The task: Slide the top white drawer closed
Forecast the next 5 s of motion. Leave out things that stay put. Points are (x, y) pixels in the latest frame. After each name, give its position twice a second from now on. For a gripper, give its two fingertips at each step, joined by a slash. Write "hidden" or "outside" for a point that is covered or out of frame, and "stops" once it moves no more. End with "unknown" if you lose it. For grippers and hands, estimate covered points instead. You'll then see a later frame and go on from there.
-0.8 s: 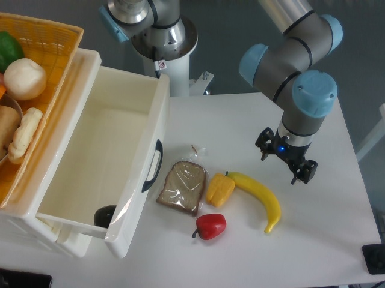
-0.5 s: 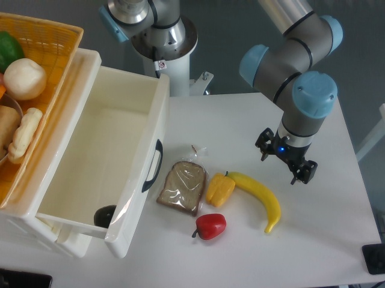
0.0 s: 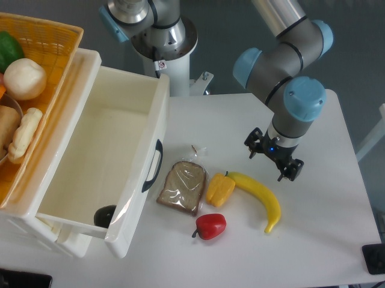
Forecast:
top white drawer with black handle: (108, 160) (108, 160) (108, 160) (108, 160) (108, 160) (104, 159) (92, 156) (78, 152) (64, 149) (58, 147) (58, 147)
gripper: (278, 178)/(252, 157) (256, 174)/(232, 160) (210, 174)/(206, 172) (183, 179)/(181, 177) (170, 163)/(170, 163) (161, 162)/(161, 162) (147, 159)/(147, 159) (127, 157)/(127, 157) (115, 156)/(115, 156) (107, 157)/(107, 157) (115, 159)/(114, 158)

